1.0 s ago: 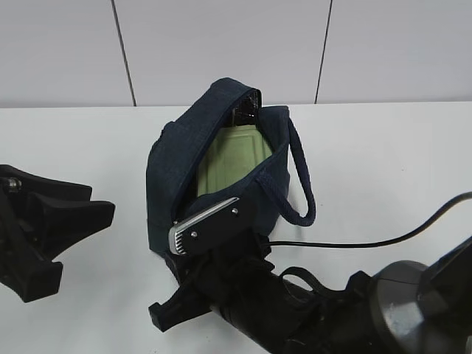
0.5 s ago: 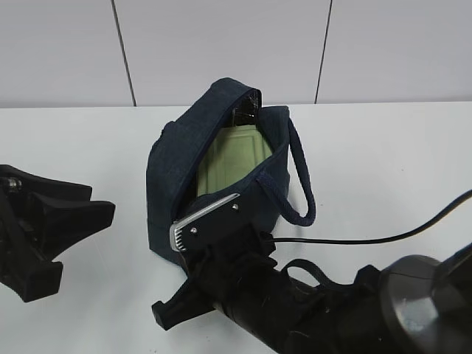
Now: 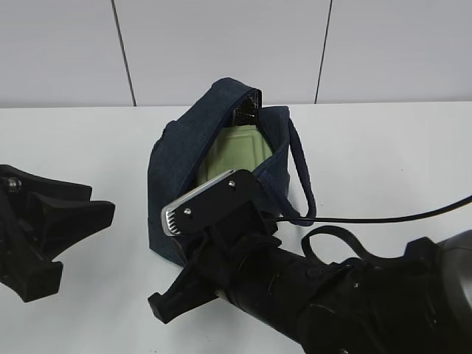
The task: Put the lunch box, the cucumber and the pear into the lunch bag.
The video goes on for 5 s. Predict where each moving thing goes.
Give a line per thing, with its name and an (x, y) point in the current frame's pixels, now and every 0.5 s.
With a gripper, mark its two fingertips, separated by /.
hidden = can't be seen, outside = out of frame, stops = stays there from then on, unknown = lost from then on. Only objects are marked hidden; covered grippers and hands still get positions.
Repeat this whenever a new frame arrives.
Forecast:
robot's left gripper: (96, 202)/(110, 213) (96, 202)/(110, 213) (96, 203)/(110, 214) (125, 244)/(137, 254) (106, 212)/(114, 222) (135, 228)/(143, 237) (149, 214)/(157, 222) (178, 222)/(183, 228) (177, 232)/(177, 232) (167, 238)/(167, 239) (166, 240)/(166, 240)
robot's right gripper: (177, 240)/(177, 240) (177, 229)/(177, 229) (170, 204)/(170, 204) (172, 207)/(172, 207) (173, 209)/(173, 209) (173, 211)/(173, 211) (172, 211)/(172, 211) (165, 209)/(165, 209) (170, 201)/(170, 201) (173, 152)/(173, 152) (206, 107)/(206, 107)

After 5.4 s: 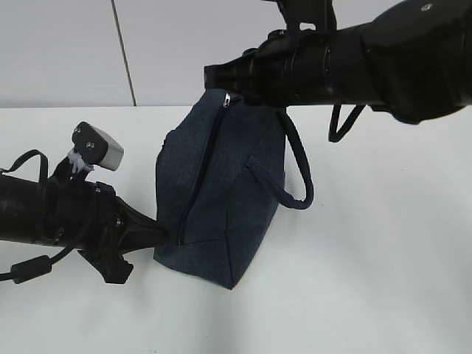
robot's left gripper: (166, 240)/(166, 240) (166, 240)/(166, 240) (165, 240)/(165, 240) (165, 240)/(165, 240) (158, 221)/(168, 236) (127, 207)/(137, 228) (21, 176)/(39, 189) outside outside stops
robot's right gripper: (236, 80)/(236, 80) (256, 72)/(256, 72) (264, 86)/(264, 86) (269, 109)/(269, 110) (255, 72)/(279, 85) (265, 52)/(291, 56) (359, 108)/(390, 106) outside outside outside outside

